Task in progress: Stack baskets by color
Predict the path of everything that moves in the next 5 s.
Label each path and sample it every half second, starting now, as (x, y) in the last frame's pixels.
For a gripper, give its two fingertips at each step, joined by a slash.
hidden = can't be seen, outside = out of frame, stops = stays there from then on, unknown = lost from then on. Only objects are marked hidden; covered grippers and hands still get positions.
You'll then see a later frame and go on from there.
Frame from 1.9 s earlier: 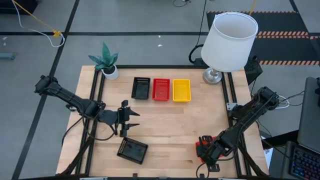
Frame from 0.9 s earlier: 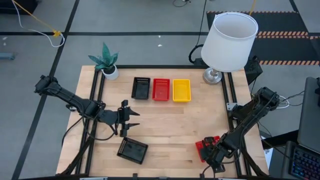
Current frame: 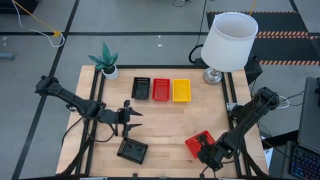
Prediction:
red basket: (201, 145) (190, 136) (179, 118) (175, 114) (174, 114) (174, 114) (173, 114) (172, 110) (166, 97) (165, 94) (165, 94)
robot's left gripper: (143, 116)/(142, 124) (151, 120)/(150, 129) (156, 126)/(154, 135) (161, 124)/(157, 136) (165, 123)/(162, 131) (166, 120)/(164, 124) (166, 121)/(164, 124) (166, 122)/(166, 122) (166, 108)/(166, 108) stops
robot's right gripper: (201, 156)/(201, 156) (193, 147)/(193, 147) (183, 128)/(183, 128) (178, 124)/(178, 124) (177, 123)/(177, 123) (177, 123)/(177, 122) (176, 123)/(176, 123) (175, 123)/(173, 121) (169, 114)/(169, 107) (167, 109)/(168, 103) (167, 106)/(167, 103)

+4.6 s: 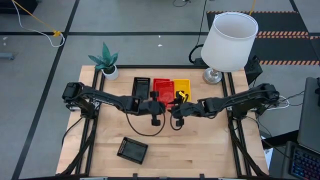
red basket: (165, 94) (165, 94) (165, 94) (165, 93) (162, 86) (160, 83) (162, 84) (162, 85) (161, 87) stops
robot's left gripper: (166, 107)/(166, 107) (165, 107)/(165, 107) (166, 104)/(167, 110) (155, 100)/(157, 109) (142, 110)/(143, 115) (141, 123)/(141, 128) stops
robot's right gripper: (167, 108)/(167, 103) (167, 105)/(167, 103) (168, 104)/(168, 104) (167, 105)/(167, 105) (165, 98)/(165, 98) (162, 94)/(162, 94) (164, 93)/(164, 93) (165, 93)/(165, 93) (163, 94)/(163, 94) stops

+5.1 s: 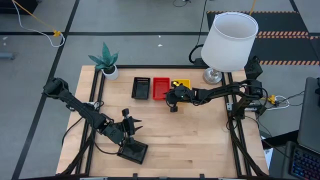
robot's left gripper: (142, 121)/(143, 126) (142, 122)/(143, 127) (136, 131)/(135, 136) (125, 144)/(121, 147) (124, 148)/(120, 151) (121, 146)/(117, 148) (122, 146)/(118, 147) (122, 146)/(118, 147) (123, 148)/(119, 149) (122, 147)/(118, 148) (124, 147)/(120, 148)
robot's right gripper: (163, 97)/(163, 94) (163, 97)/(163, 93) (171, 101)/(171, 96) stops

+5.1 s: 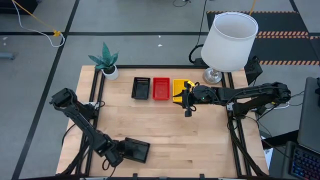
black basket: (135, 150) (140, 142) (146, 132) (149, 112) (146, 93) (138, 84) (136, 83) (136, 82) (137, 82) (139, 84) (140, 85)
robot's left gripper: (125, 147)/(122, 148) (128, 147)/(127, 147) (135, 141)/(135, 141) (142, 121)/(142, 121) (141, 102)/(141, 102) (137, 95)/(137, 95) (135, 93)/(135, 93) (135, 92)/(135, 92) (136, 90)/(136, 90) (138, 92)/(138, 92) (138, 94)/(138, 94)
robot's right gripper: (173, 102)/(173, 97) (173, 102)/(173, 97) (173, 102)/(173, 97) (173, 100)/(173, 95) (175, 98)/(175, 97) (179, 99)/(179, 99) stops

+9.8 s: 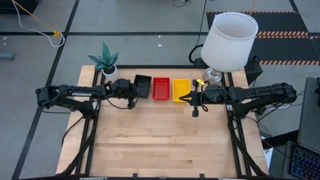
robot's left gripper: (140, 96)/(140, 96) (139, 95)/(139, 95) (141, 96)/(141, 97) (137, 93)/(137, 93) (128, 94)/(128, 95) (132, 98)/(132, 98) (128, 100)/(128, 101) (135, 94)/(135, 94) (146, 98)/(146, 98) (143, 112)/(143, 112) (135, 111)/(135, 111)
robot's right gripper: (179, 98)/(179, 98) (179, 98)/(179, 98) (179, 98)/(179, 98) (179, 98)/(179, 98) (179, 98)/(179, 98) (179, 98)/(179, 98) (179, 98)/(179, 98) (180, 100)/(180, 100) (181, 109)/(181, 109) (191, 115)/(191, 115) (195, 116)/(195, 116)

